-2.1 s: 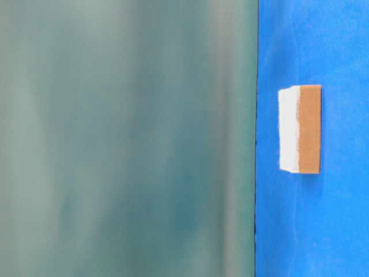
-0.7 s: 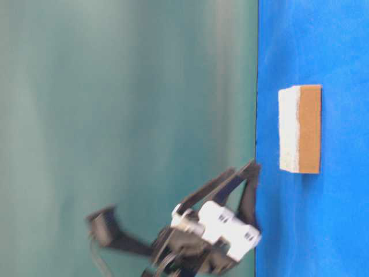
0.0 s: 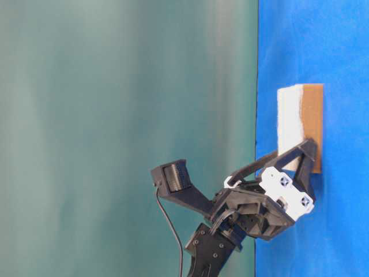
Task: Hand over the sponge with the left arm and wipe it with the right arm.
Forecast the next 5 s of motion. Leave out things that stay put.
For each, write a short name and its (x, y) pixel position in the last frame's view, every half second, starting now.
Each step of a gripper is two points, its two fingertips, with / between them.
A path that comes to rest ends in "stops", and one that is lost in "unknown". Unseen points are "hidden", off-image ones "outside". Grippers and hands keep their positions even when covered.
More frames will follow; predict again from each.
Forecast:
orange and white sponge: (300, 128) (295, 140) (259, 135) (223, 129) (201, 125) (201, 126) (208, 130) (210, 132) (231, 132) (257, 132) (291, 132)
left gripper: (313, 141)/(283, 150) (302, 156)/(292, 157) (266, 153)/(259, 155) (231, 151)/(226, 153) (208, 149)/(205, 152) (209, 149)/(205, 152) (210, 150)/(206, 153) (210, 150)/(206, 153) (192, 174)/(187, 175) (169, 205)/(163, 204) (151, 230)/(144, 228)
right gripper: outside outside outside outside (126, 33)/(133, 29) (174, 105)/(177, 100) (214, 126)/(213, 121) (211, 126)/(209, 122) (231, 125)/(227, 122) (257, 124)/(251, 121) (291, 123)/(285, 120)

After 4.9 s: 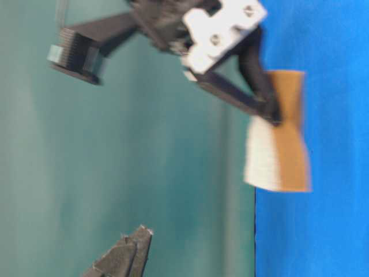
orange and white sponge: (279, 132) (350, 134) (330, 128) (339, 127) (359, 126) (367, 122) (307, 110) (312, 117) (359, 118) (368, 113) (347, 113)
right gripper: (278, 123)/(271, 120) (355, 125)/(350, 122) (331, 122)/(325, 119) (339, 116)/(333, 114) (360, 109)/(354, 108) (368, 106)/(363, 104) (308, 103)/(302, 100) (313, 110)/(306, 108) (359, 97)/(357, 100) (368, 99)/(363, 100) (347, 105)/(339, 104)

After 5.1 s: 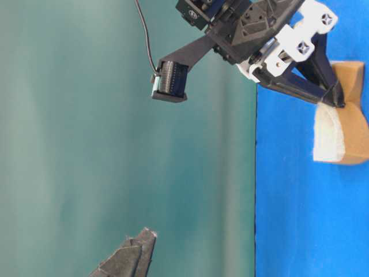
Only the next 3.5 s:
left gripper: (155, 233)/(147, 229) (155, 233)/(146, 229) (155, 233)/(146, 229) (155, 233)/(147, 229) (133, 253)/(125, 249) (106, 276)/(99, 274) outside outside
right gripper: (342, 106)/(335, 104) (341, 108)/(333, 106) (307, 105)/(285, 105) (188, 78)/(177, 81) (161, 52)/(153, 57) (126, 20)/(122, 26) outside outside

